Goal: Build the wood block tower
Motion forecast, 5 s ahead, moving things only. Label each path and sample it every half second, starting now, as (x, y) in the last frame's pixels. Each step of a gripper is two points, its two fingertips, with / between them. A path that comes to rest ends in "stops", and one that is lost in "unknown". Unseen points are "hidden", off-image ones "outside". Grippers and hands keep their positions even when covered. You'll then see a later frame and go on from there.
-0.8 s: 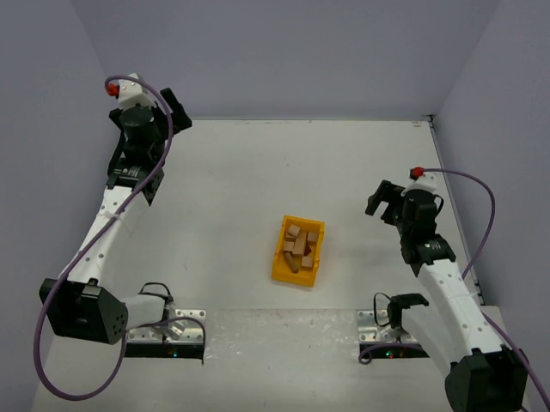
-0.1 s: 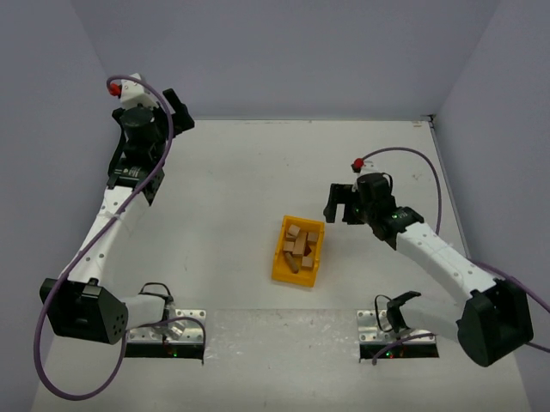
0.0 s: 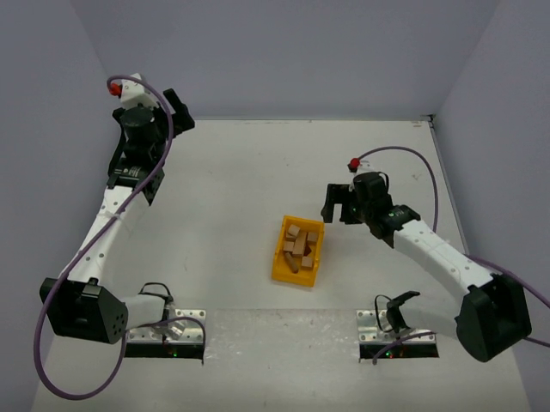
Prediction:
yellow plastic bin: (298, 251) (298, 251) (299, 251) (298, 236) (298, 188) (301, 168) (300, 177) (302, 186) (300, 186) (300, 183) (305, 180)
long light wood block: (300, 244) (300, 244) (299, 246) (298, 234) (297, 205) hidden hidden hidden hidden hidden (278, 209)
brown wood block: (290, 262) (290, 262) (294, 264) (298, 250) (298, 217) hidden hidden hidden hidden hidden hidden
dark red wood block: (307, 250) (307, 250) (308, 249) (308, 249) hidden hidden hidden hidden hidden hidden (255, 225)
small wood cube: (294, 230) (294, 230) (291, 237) (289, 244) hidden hidden hidden hidden hidden hidden hidden
small wood cube: (288, 246) (288, 246) (288, 251) (288, 240) (290, 209) hidden hidden hidden hidden hidden hidden
small wood cube: (307, 262) (307, 262) (309, 261) (311, 245) (310, 214) hidden hidden hidden hidden hidden hidden
robot's left gripper: (150, 115)/(183, 105) (159, 133)/(189, 121) (157, 164)/(186, 151) (154, 161)/(182, 147) (150, 163)/(178, 147) (153, 166)/(181, 150) (159, 169)/(186, 154) (172, 176)/(198, 162) stops
robot's right gripper: (323, 210)/(350, 212) (307, 229)/(332, 227) (316, 241)/(324, 241) (311, 219)/(314, 219) (304, 167)/(306, 166) (294, 142)/(295, 141) (289, 163)/(289, 161) (293, 174)/(293, 173) (291, 173)/(290, 171) (276, 172)/(276, 171) (284, 168)/(283, 167)

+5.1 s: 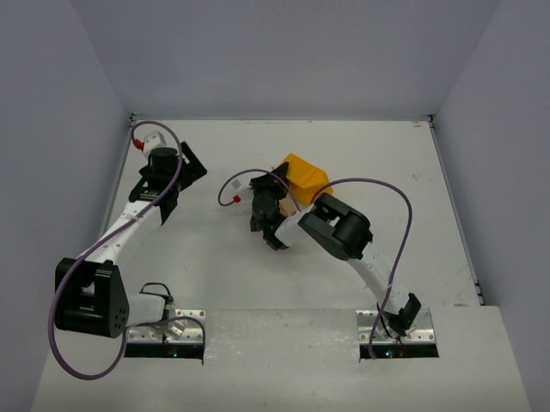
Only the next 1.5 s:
yellow plastic bin: (305, 179) (344, 162) (333, 171) (315, 178)
robot's right gripper: (290, 164)/(289, 163) (350, 140)/(350, 139) (315, 160)/(315, 158) (302, 161)/(302, 159)

